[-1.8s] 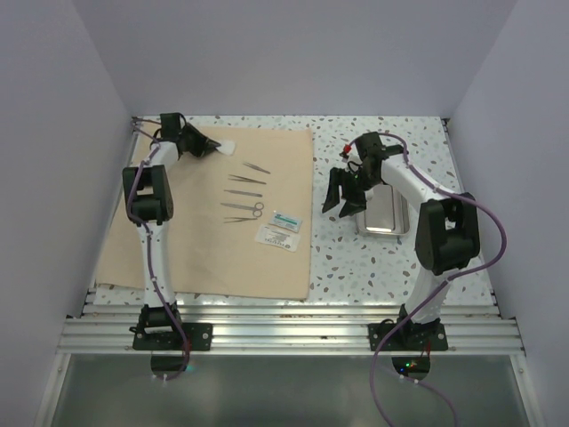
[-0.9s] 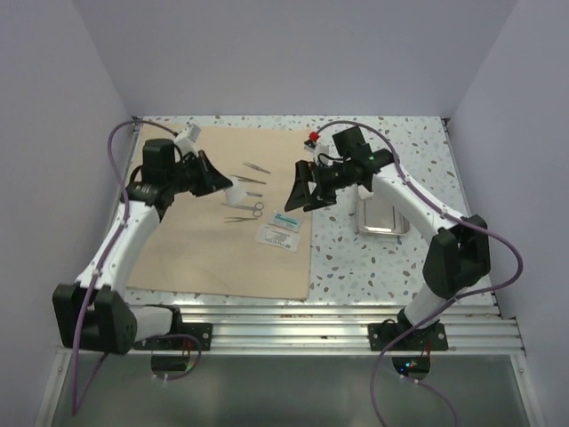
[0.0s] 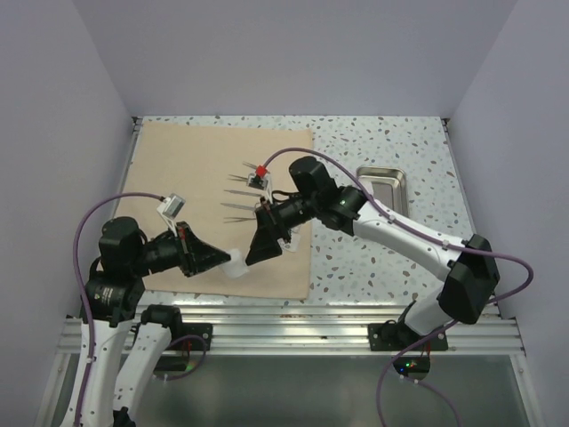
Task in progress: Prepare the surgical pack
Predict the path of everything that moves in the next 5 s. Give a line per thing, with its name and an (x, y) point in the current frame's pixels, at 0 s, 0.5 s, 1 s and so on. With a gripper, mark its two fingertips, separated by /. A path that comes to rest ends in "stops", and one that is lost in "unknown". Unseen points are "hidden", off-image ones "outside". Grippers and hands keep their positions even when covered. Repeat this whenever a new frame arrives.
white gauze pad: (235, 263) (236, 261) (292, 207) (367, 204) (366, 198) (364, 194) stops
robot's left gripper: (230, 255)/(230, 255) (231, 255)/(231, 255) (212, 225)/(232, 218) (216, 206)/(235, 197) (222, 204)/(240, 196) (223, 203)/(241, 194) (224, 203)/(242, 195) (226, 205)/(243, 197) (228, 213)/(245, 205) (242, 228)/(257, 222) (241, 236)/(253, 232)
robot's right gripper: (247, 262)/(250, 249) (231, 274)/(232, 271) (286, 220)/(286, 220) (365, 207)/(365, 207) (370, 194)/(370, 194) (360, 190)/(360, 190) (357, 193)/(361, 195) (359, 191)/(370, 196) (361, 188)/(377, 195) (337, 187)/(355, 190) (282, 236)/(297, 230)

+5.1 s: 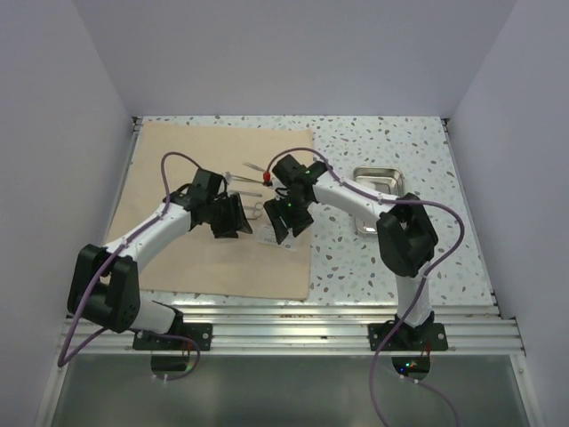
white printed packet: (277, 238) (277, 238) (280, 235) (280, 233) (306, 185) (346, 198) (386, 211) stops
robot's left gripper: (238, 235)/(251, 231) (197, 234)/(208, 229) (194, 241)/(204, 236) (193, 241)/(204, 236) (200, 243)/(210, 238) (208, 234)/(219, 230) (211, 231)/(221, 227) (210, 233)/(220, 229) (206, 235)/(217, 230) stops
robot's right gripper: (280, 241)/(294, 235) (275, 251)/(283, 243) (279, 239)/(282, 235) (279, 236)/(279, 236) (307, 191)/(307, 191) (385, 205)/(385, 205) (375, 206)/(390, 205) (279, 216)/(291, 205) (278, 227)/(287, 217) (287, 219)/(289, 217) (288, 216)/(288, 216)

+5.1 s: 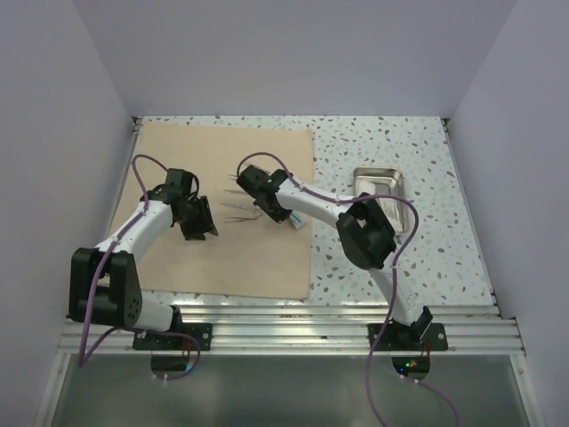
teal-striped packet: (293, 217) (332, 206) (371, 219) (366, 219) stops
steel tweezers: (240, 220) (240, 220) (240, 220) (240, 220) (240, 220) (240, 220) (240, 220) (240, 220) (247, 215) (284, 219) (298, 214)
robot's left gripper: (206, 237)/(217, 233) (209, 238)/(219, 234) (209, 238)/(220, 234) (210, 238)/(221, 233) (226, 228)/(237, 216) (245, 220)/(250, 207) (245, 224)/(247, 214) (244, 220)/(244, 220) (251, 213)/(251, 213) (286, 223)/(286, 223) (293, 219)/(293, 219)
robot's right gripper: (289, 213)/(289, 213) (384, 189)/(384, 189) (370, 215)/(370, 215) (356, 215)/(370, 214) (335, 211)/(351, 207) (342, 225)/(359, 221) (344, 227)/(361, 223) (343, 228)/(361, 224) (323, 221)/(344, 217) (288, 197)/(304, 201) (287, 206)/(290, 207)

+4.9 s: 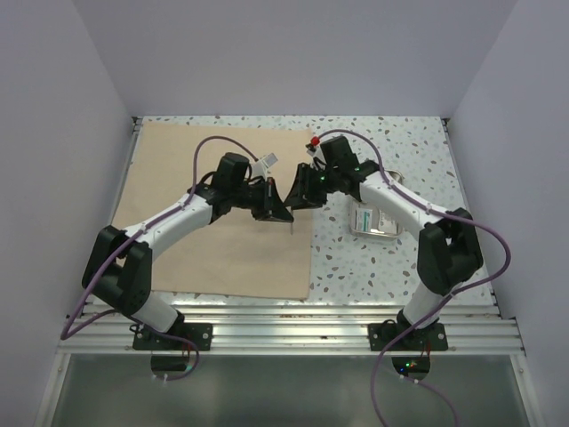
steel tweezers: (292, 216) (356, 199) (382, 209) (380, 214) stops
steel scissors: hidden (244, 208) (244, 208) (244, 208) (244, 208) (244, 208) (243, 208) (241, 210) (246, 214) (260, 219) (260, 219)
robot's left gripper: (293, 219)/(293, 219) (272, 203)/(284, 199) (241, 209)/(254, 204) (236, 213)/(245, 207) (237, 211)/(245, 204) (238, 214)/(245, 206) (241, 209)/(241, 209) (239, 208)/(239, 208) (247, 213)/(247, 213) (252, 220)/(260, 218) (247, 211)/(262, 208)
robot's right gripper: (285, 205)/(292, 207) (343, 189)/(343, 189) (385, 201)/(385, 201) (379, 201)/(394, 201) (352, 194)/(368, 192) (354, 203)/(370, 200) (352, 203)/(368, 201) (342, 202)/(359, 200) (287, 195)/(303, 201) (274, 196)/(291, 202) (338, 190)/(360, 196)

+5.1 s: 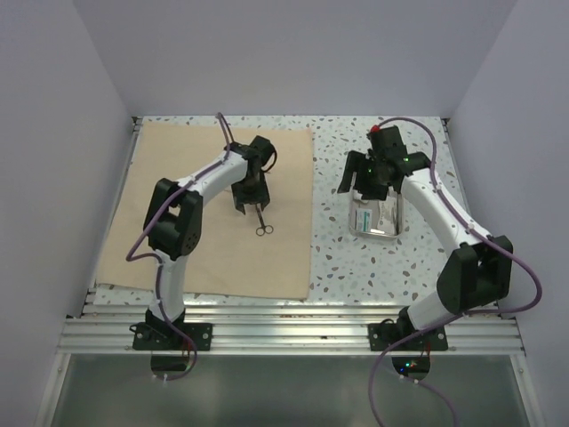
steel scissors: (260, 219) (260, 219) (260, 219) (258, 223) (257, 229) (260, 228) (271, 223) (335, 194) (378, 213) (379, 217) (378, 218)
robot's left gripper: (246, 212)/(262, 209) (253, 219)/(266, 216) (260, 219)/(263, 218) (259, 220)/(261, 220) (256, 230)/(257, 230) (262, 228)/(263, 227) (262, 227)/(264, 227) (248, 196)/(263, 194) (240, 190)/(254, 186) (240, 197)/(252, 189) (243, 180)/(252, 170)
robot's right gripper: (339, 191)/(361, 197) (338, 203)/(360, 207) (338, 205)/(360, 208) (303, 205)/(321, 210) (272, 202)/(283, 207) (260, 214)/(270, 218) (258, 219)/(258, 219) (346, 172)/(346, 172) (374, 199)/(374, 199) (373, 199)/(382, 204) (368, 180)/(379, 184)

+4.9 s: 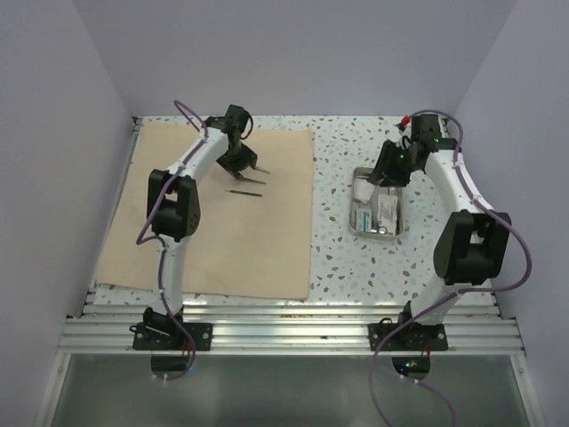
long steel tweezers: (247, 180) (247, 180) (248, 181) (267, 186) (299, 196) (301, 201) (304, 198) (315, 197) (369, 196) (381, 204) (374, 213)
robot's left gripper: (244, 179)/(253, 169) (245, 188)/(252, 178) (249, 183)/(249, 182) (270, 186)/(270, 186) (300, 205)/(300, 205) (301, 202)/(301, 202) (303, 199)/(303, 199) (291, 189)/(300, 186) (260, 165)/(271, 156) (253, 166)/(265, 154) (252, 171)/(261, 161)
robot's right gripper: (370, 180)/(381, 185) (363, 192)/(374, 196) (364, 191)/(375, 195) (330, 178)/(343, 186) (292, 185)/(305, 194) (300, 175)/(316, 181) (295, 181)/(308, 184) (314, 187)/(315, 187) (381, 189)/(381, 189) (378, 196)/(384, 196) (374, 195)/(386, 195)

